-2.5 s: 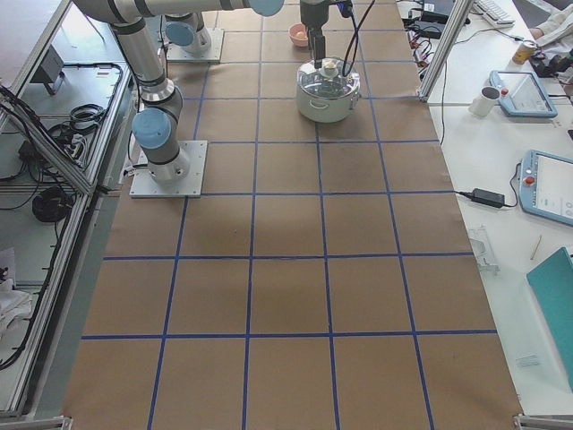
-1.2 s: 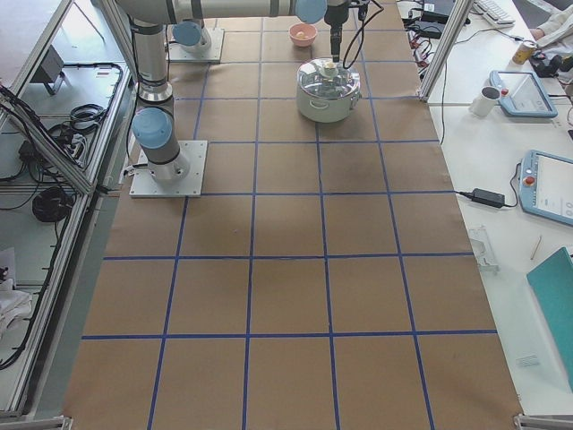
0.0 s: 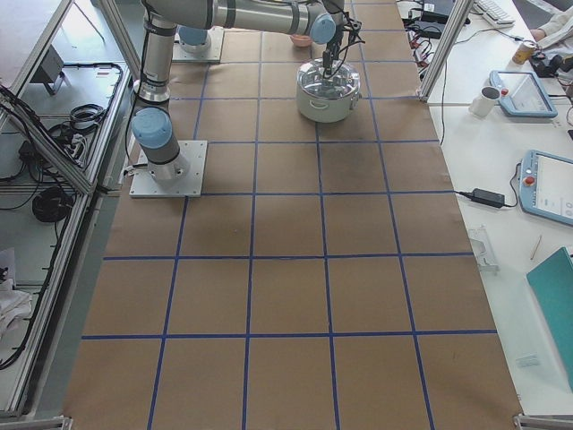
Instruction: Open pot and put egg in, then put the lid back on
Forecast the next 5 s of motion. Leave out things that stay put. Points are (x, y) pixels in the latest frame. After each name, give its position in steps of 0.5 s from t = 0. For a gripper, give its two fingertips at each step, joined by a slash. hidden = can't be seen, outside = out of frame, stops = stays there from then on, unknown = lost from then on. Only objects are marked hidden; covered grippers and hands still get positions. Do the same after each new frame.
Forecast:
glass pot lid: (329, 77) (329, 73) (330, 69) (333, 96) (335, 123) (336, 138) (336, 141) (335, 145) stops
robot's left gripper: (303, 20)/(303, 30) (300, 25)/(300, 35) (299, 29)/(299, 38) (298, 32)/(298, 40) (297, 33)/(297, 41) (297, 35)/(297, 40) (302, 25)/(302, 31) (318, 20)/(319, 26) (327, 50)/(328, 56) (326, 79)/(328, 86) (324, 87)/(326, 94)
robot's right gripper: (336, 61)/(329, 75) (335, 67)/(331, 74) (338, 60)/(335, 68) (341, 77)/(342, 86) (345, 108)/(349, 119) (343, 126)/(348, 137) stops

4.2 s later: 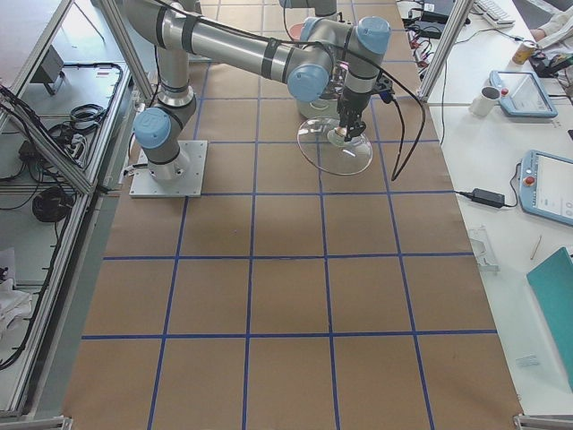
glass pot lid: (335, 146) (335, 146) (335, 146) (335, 146) (335, 141) (335, 135) (334, 110) (334, 76) (331, 74) stops
robot's left gripper: (327, 69)/(329, 75) (325, 84)/(327, 90) (324, 89)/(326, 96) (324, 91)/(325, 97) (325, 82)/(327, 92) (321, 58)/(324, 69) (308, 23)/(311, 34) outside/(299, 12) outside/(296, 4) stops
robot's right gripper: (342, 130)/(348, 141) (342, 130)/(348, 141) (342, 130)/(348, 141) (342, 130)/(348, 141) (342, 130)/(348, 141) (343, 127)/(347, 138) (343, 93)/(344, 103) (341, 63)/(341, 72) (342, 54)/(341, 63) (334, 61)/(332, 69) (335, 62)/(334, 70)

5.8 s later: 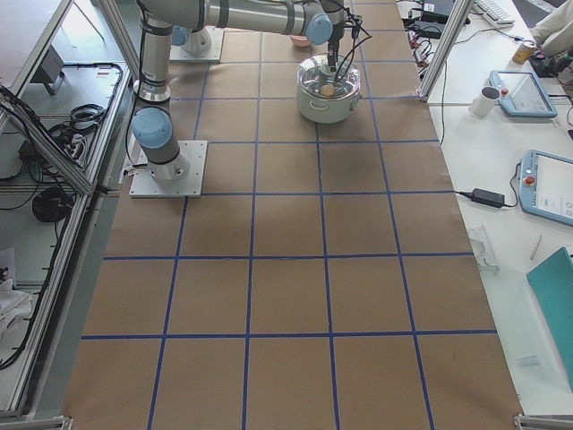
robot's left gripper: outside/(296, 2) outside/(296, 2) outside/(296, 2) outside/(296, 2) outside/(296, 2) outside outside stops
robot's right gripper: (335, 64)/(333, 72) (335, 64)/(333, 72) (336, 60)/(333, 73) (335, 61)/(335, 77) (306, 48)/(311, 67) stops

